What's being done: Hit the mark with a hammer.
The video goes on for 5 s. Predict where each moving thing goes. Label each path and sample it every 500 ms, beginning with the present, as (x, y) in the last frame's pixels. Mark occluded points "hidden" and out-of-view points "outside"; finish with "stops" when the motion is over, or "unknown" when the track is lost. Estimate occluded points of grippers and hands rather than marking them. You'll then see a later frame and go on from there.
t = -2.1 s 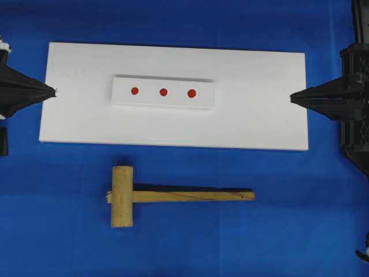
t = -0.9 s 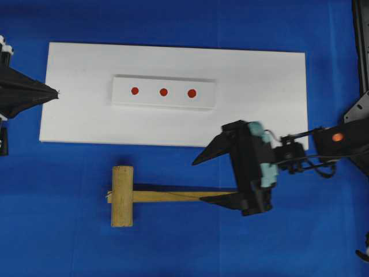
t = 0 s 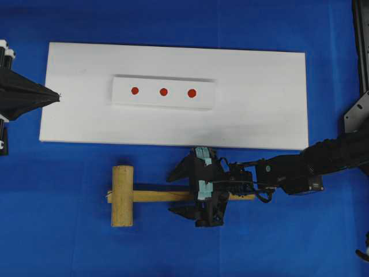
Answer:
wooden mallet: (180, 196) (180, 193) (179, 189) (178, 175) (180, 133) (179, 110) (174, 99) (172, 93) (172, 93) (173, 93) (174, 91)
robot's left gripper: (43, 95) (43, 95) (43, 95) (43, 95) (44, 96) (44, 96) (44, 96) (44, 97) (44, 96) (66, 89) (106, 93)
robot's right gripper: (177, 196) (174, 197) (172, 194) (175, 186) (172, 120) (172, 113) (169, 99) (167, 90) (167, 90) (167, 90) (167, 86)

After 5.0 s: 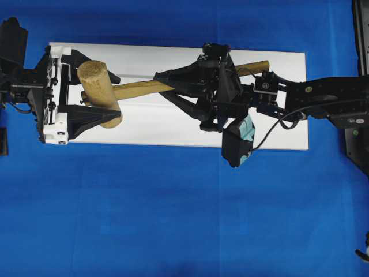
wooden mallet: (174, 91) (173, 91) (172, 92) (170, 93) (170, 95) (170, 96) (169, 97) (169, 96) (175, 97) (189, 100) (192, 80)
robot's left gripper: (106, 93) (106, 92) (106, 93) (105, 97) (105, 99) (105, 100) (105, 101) (101, 100) (79, 99) (34, 100) (31, 101)
robot's right gripper: (167, 86) (167, 86) (168, 85) (176, 97) (177, 94) (173, 92) (173, 95) (172, 95) (180, 98) (196, 101) (197, 83)

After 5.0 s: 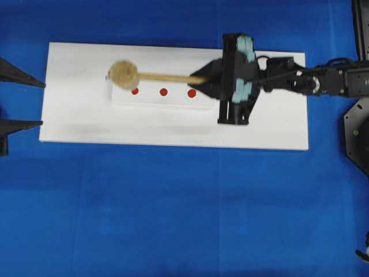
wooden mallet: (192, 80) (192, 81) (194, 95) (214, 81) (225, 78) (227, 92) (245, 82) (252, 93) (254, 93) (243, 88) (201, 95)
robot's right gripper: (197, 82) (196, 83) (197, 98) (211, 82) (228, 81) (227, 98) (251, 85) (255, 93) (255, 101) (248, 92) (201, 101)

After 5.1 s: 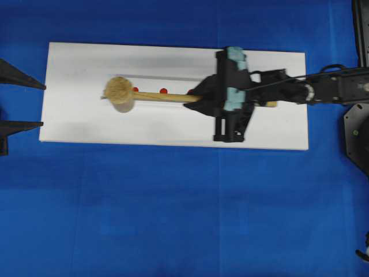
wooden mallet: (189, 98) (182, 99) (182, 99) (182, 100) (183, 101) (181, 104) (181, 105) (181, 105) (182, 104) (184, 106) (186, 109)
robot's left gripper: (32, 103) (36, 100) (84, 99) (119, 102) (121, 103) (121, 103) (121, 104) (121, 106) (124, 108) (128, 110) (129, 110)
robot's right gripper: (191, 101) (184, 102) (184, 102) (184, 102) (184, 105) (185, 106) (193, 99) (195, 99) (193, 101) (187, 103) (187, 106)

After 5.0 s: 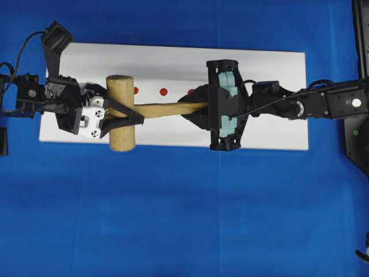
wooden mallet: (186, 109) (186, 109) (208, 104) (207, 117) (201, 155) (190, 178) (182, 189) (176, 195) stops
robot's left gripper: (129, 110) (129, 112) (99, 114) (94, 113) (94, 98) (93, 98) (93, 98) (91, 96) (91, 95) (91, 95) (87, 94)
robot's right gripper: (187, 106) (188, 107) (209, 104) (210, 106) (201, 158) (195, 180) (186, 195) (179, 199) (180, 201) (182, 207) (189, 198)

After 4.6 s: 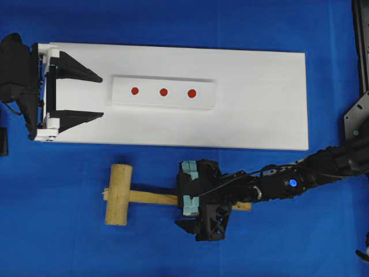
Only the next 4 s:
robot's left gripper: (90, 95) (86, 94) (87, 94) (86, 94) (84, 99) (61, 104) (34, 109) (31, 113) (31, 114)
robot's right gripper: (183, 207) (191, 196) (200, 173) (212, 105) (248, 99) (291, 103) (304, 114) stops

